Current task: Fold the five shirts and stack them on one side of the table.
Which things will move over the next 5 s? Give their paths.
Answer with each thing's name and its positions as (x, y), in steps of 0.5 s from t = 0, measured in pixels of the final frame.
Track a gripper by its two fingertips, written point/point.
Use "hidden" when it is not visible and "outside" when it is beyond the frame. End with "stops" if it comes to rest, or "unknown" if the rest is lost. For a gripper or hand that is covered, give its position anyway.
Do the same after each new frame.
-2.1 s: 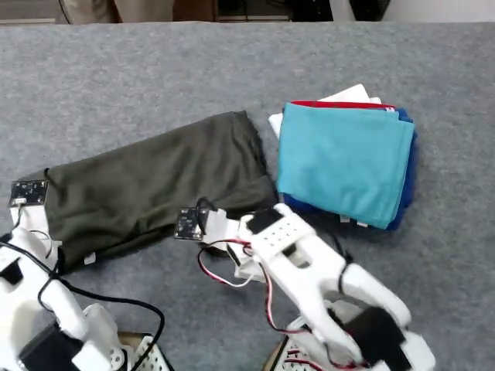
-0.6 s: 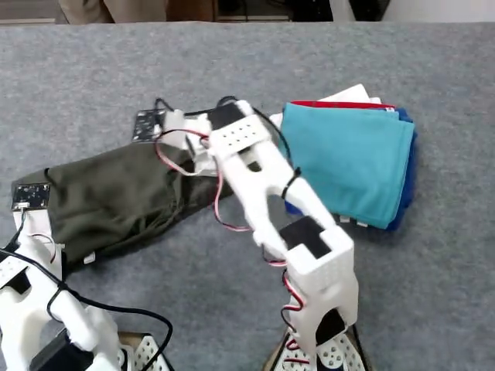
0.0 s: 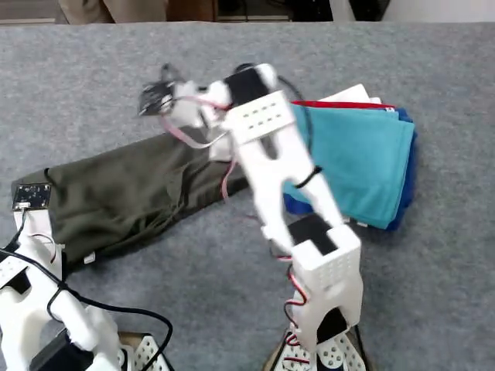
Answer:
olive green shirt: (138, 186) (138, 186) (138, 185) (137, 185) (131, 186) (96, 195) (63, 199) (85, 196) (106, 192) (127, 189) (126, 190)
left gripper: (48, 254)/(59, 252) (48, 254)/(59, 252) (43, 249)/(56, 247) (22, 237)/(42, 222) (23, 226)/(32, 216) (0, 230)/(0, 223) (0, 224)/(0, 217) (24, 191)/(30, 184) (47, 157)/(61, 152) (71, 124)/(91, 119) (39, 193)/(55, 186)
right gripper: (226, 155)/(217, 149) (227, 164)/(218, 158) (225, 145)/(217, 139) (230, 138)/(221, 132) (230, 138)/(222, 131) (246, 131)/(238, 124) (268, 120)/(261, 113) (257, 120)/(250, 113) (246, 120)/(238, 113) (234, 121)/(227, 114) (146, 155)/(139, 148)

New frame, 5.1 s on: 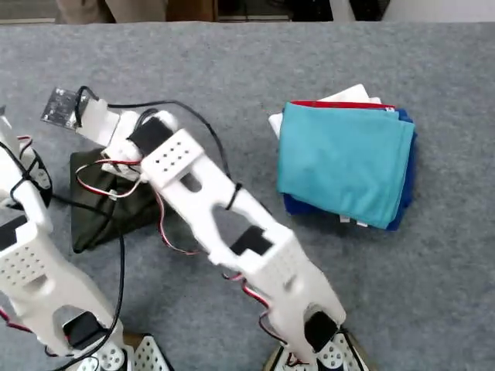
olive green shirt: (126, 190) (126, 190) (128, 188) (128, 188) (129, 188) (130, 190) (132, 191) (136, 192) stops
left gripper: (32, 207)/(48, 199) (32, 202)/(46, 194) (60, 161)/(74, 155) (75, 170)/(86, 165) (81, 174)/(91, 170) stops
right gripper: (128, 162)/(121, 155) (147, 160)/(141, 154) (172, 165)/(165, 158) (156, 155)/(149, 148) (150, 166)/(143, 159) (159, 178)/(152, 172) (153, 172)/(146, 166) (159, 177)/(152, 171) (172, 190)/(165, 184) (152, 174)/(145, 168) (179, 207)/(172, 202)

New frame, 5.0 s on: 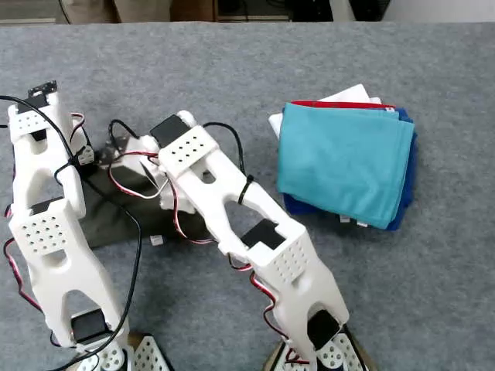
olive green shirt: (138, 195) (138, 195) (138, 195) (138, 195) (138, 195) (138, 195) (138, 194) (138, 194) (141, 192) (122, 151) (121, 145)
left gripper: (80, 174)/(90, 170) (80, 174)/(90, 170) (73, 174)/(84, 169) (46, 171)/(60, 165) (41, 173)/(57, 167) (43, 173)/(59, 168) (63, 173)/(77, 167) (84, 172)/(94, 166) (88, 167)/(95, 163) (60, 118)/(67, 114) (96, 97)/(104, 93)
right gripper: (179, 207)/(172, 202) (195, 203)/(187, 197) (176, 202)/(165, 190) (160, 202)/(147, 184) (156, 202)/(149, 189) (158, 199)/(154, 192) (159, 199)/(155, 192) (159, 199)/(155, 192) (160, 196)/(156, 189) (191, 117)/(189, 109) (238, 130)/(237, 119)

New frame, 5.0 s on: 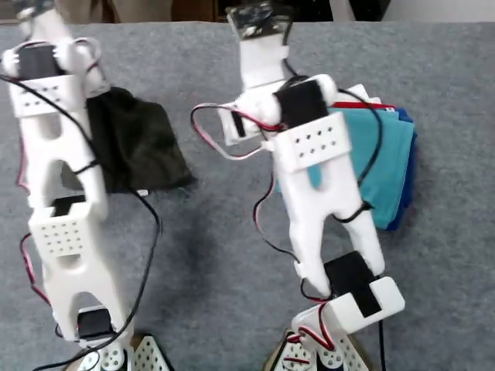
olive green shirt: (121, 145) (111, 156) (109, 158) (91, 162) (86, 162) (91, 152) (101, 131) (198, 68) (326, 116) (343, 165) (340, 167)
left gripper: (96, 97)/(104, 93) (65, 148)/(72, 144) (59, 158)/(66, 154) (38, 164)/(45, 159) (31, 166)/(38, 161) (35, 154)/(42, 148) (46, 122)/(53, 117) (139, 66)/(145, 60) (261, 98)/(270, 95) (296, 142)/(306, 139) (276, 116)/(299, 102)
right gripper: (238, 130)/(237, 119) (173, 154)/(169, 134) (149, 162)/(147, 138) (119, 170)/(119, 143) (115, 165)/(115, 145) (120, 145)/(121, 132) (125, 118)/(126, 107) (235, 52)/(237, 43) (364, 111)/(367, 100) (375, 172)/(378, 161) (385, 162)/(394, 139)

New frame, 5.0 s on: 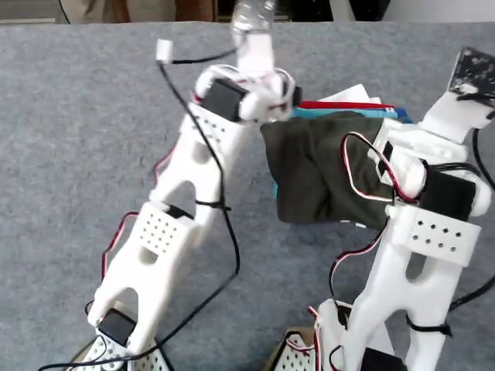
left gripper: (276, 116)/(299, 102) (215, 103)/(229, 97) (136, 78)/(150, 72) (41, 69)/(55, 62) (61, 114)/(79, 107) (85, 166)/(102, 160) (101, 217)/(118, 213) (118, 268)/(134, 265) (121, 278)/(137, 276) stops
right gripper: (385, 162)/(394, 139) (366, 145)/(375, 124) (376, 141)/(387, 119) (371, 108)/(385, 75) (337, 154)/(341, 127) (322, 194)/(321, 174) (313, 227)/(310, 212) (304, 260)/(299, 250) (302, 267)/(297, 258) stops

